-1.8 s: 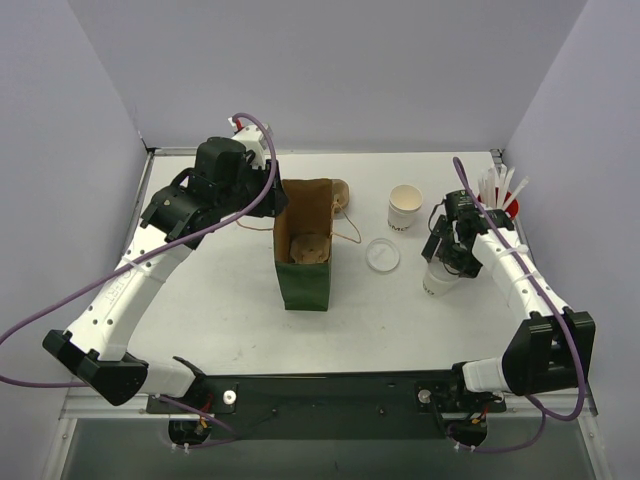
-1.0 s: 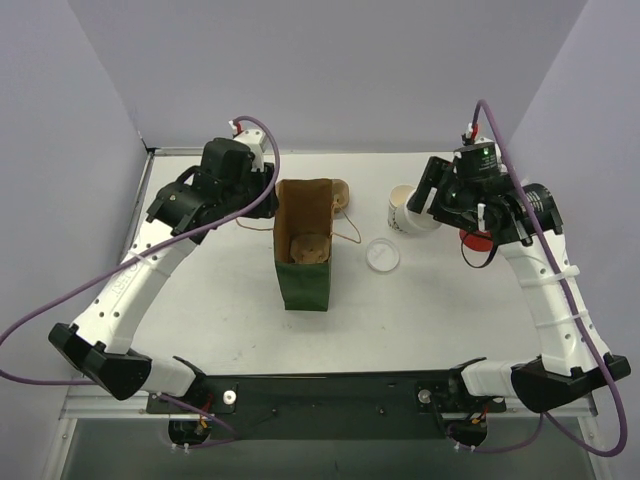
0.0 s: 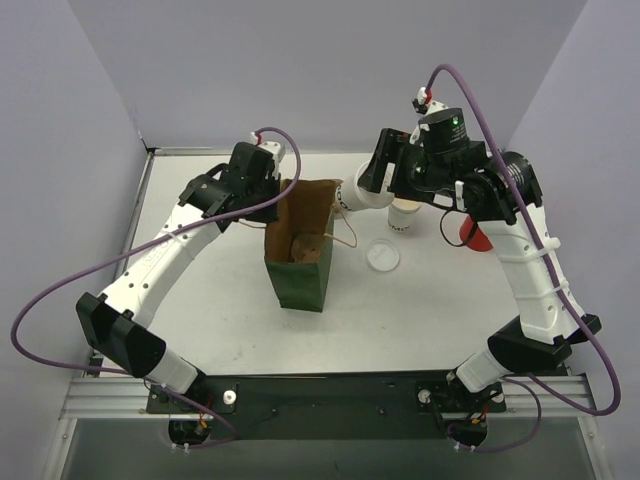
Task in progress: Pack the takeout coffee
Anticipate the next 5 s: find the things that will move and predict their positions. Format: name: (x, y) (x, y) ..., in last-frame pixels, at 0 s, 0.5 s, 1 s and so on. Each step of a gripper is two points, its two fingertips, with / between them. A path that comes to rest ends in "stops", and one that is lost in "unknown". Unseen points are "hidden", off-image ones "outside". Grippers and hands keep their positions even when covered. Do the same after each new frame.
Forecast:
white lidded coffee cup: (362, 191) (351, 191) (324, 209) (328, 217) (336, 227) (338, 236) (341, 244) (343, 251) (344, 255) (345, 258) (346, 261)
green paper bag: (301, 245) (296, 231) (304, 243) (326, 232) (337, 237) (343, 238) (342, 238) (343, 241) (344, 243) stops
robot's left gripper: (273, 213)/(273, 213) (280, 196)/(280, 196) (289, 206)/(289, 206) (302, 199)/(302, 199) (310, 207)/(310, 207) (310, 210)/(310, 210) (307, 209)/(307, 209) (306, 215)/(306, 215) (309, 219)/(309, 219) (310, 221)/(310, 221) (311, 225)/(311, 225)
robot's right gripper: (361, 181)/(389, 186) (351, 182)/(378, 186) (322, 196)/(348, 199) (322, 205)/(348, 209) (325, 214)/(352, 216) (324, 225)/(351, 224) (327, 242)/(353, 239) (329, 251)/(355, 248) (330, 255)/(355, 251) (331, 259)/(356, 254) (332, 265)/(357, 260)

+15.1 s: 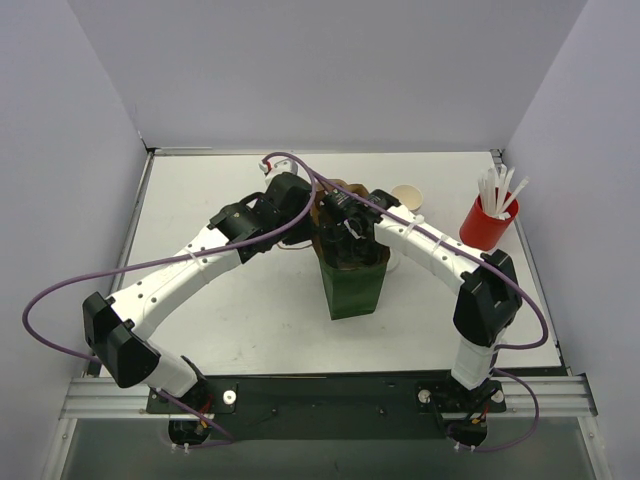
robot's right gripper: (335, 273)/(359, 268) (335, 271)/(359, 266) (335, 271)/(358, 266) (333, 271)/(360, 265) (332, 271)/(361, 265) (331, 271)/(362, 265) (333, 270)/(364, 264) (336, 270)/(367, 264) (337, 265)/(368, 258) (335, 259)/(368, 253) (336, 257)/(369, 251)

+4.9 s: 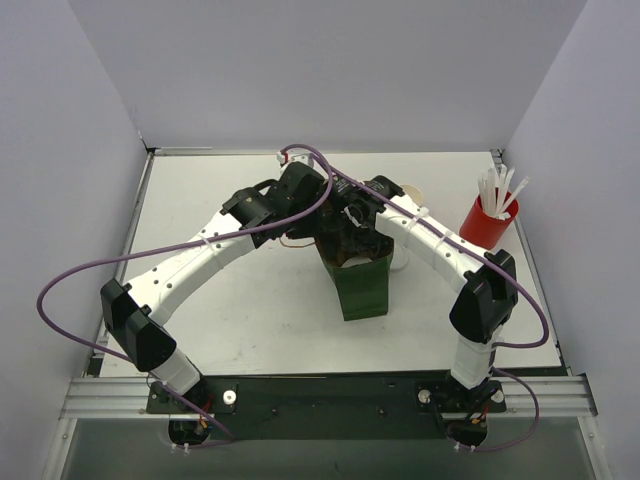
white lidded coffee cup: (358, 276) (347, 281) (345, 282) (344, 282) (343, 282) (340, 281) (334, 279) stops
green paper bag: (356, 249) (351, 253) (349, 254) (347, 254) (346, 254) (342, 254) (337, 254) stops
robot's left gripper: (317, 229)/(317, 229) (316, 229)/(316, 229) (314, 230)/(314, 230) (314, 230)/(314, 230) (312, 230)/(312, 230) (310, 229)/(310, 229) (305, 227)/(305, 227) (294, 228)/(301, 228) (286, 215)/(306, 214) (292, 208)/(312, 208) (294, 204)/(314, 204)
robot's right gripper: (336, 258)/(369, 252) (333, 248)/(367, 243) (332, 242)/(366, 238) (333, 231)/(369, 228) (336, 226)/(373, 224) (342, 220)/(379, 219) (373, 204)/(411, 209) (423, 207)/(456, 220) (446, 195)/(477, 207) (490, 195)/(511, 206) (517, 201)/(533, 213)

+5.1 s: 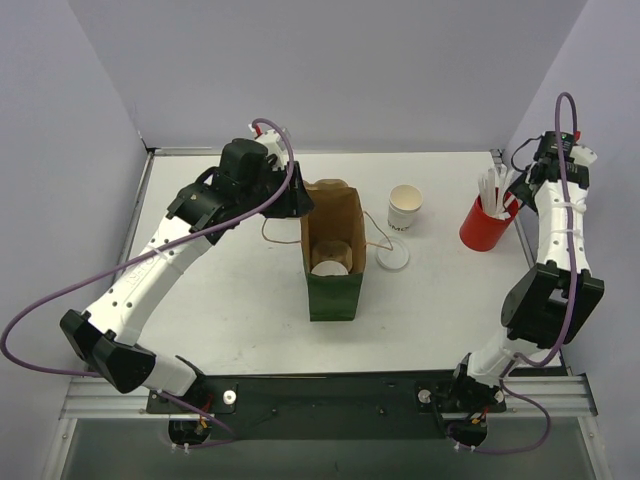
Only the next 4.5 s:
white wrapped straw: (503, 207) (503, 207) (501, 207) (498, 205) (508, 212) (507, 198) (441, 176) (360, 185) (331, 225) (339, 231)
robot's left gripper: (294, 204)/(314, 204) (296, 206)/(315, 206) (296, 205)/(315, 205) (295, 205)/(314, 204) (296, 204)/(315, 203) (294, 198)/(313, 197) (277, 189)/(297, 186) (247, 178)/(268, 173) (238, 189)/(259, 184) (228, 195)/(263, 185)
robot's right gripper: (522, 198)/(537, 210) (523, 182)/(535, 193) (522, 193)/(522, 193) (524, 181)/(524, 181) (559, 162)/(559, 162) (550, 154)/(550, 154) (475, 136)/(475, 136) (379, 138)/(379, 138) (326, 180)/(332, 178) (329, 171)/(366, 166)

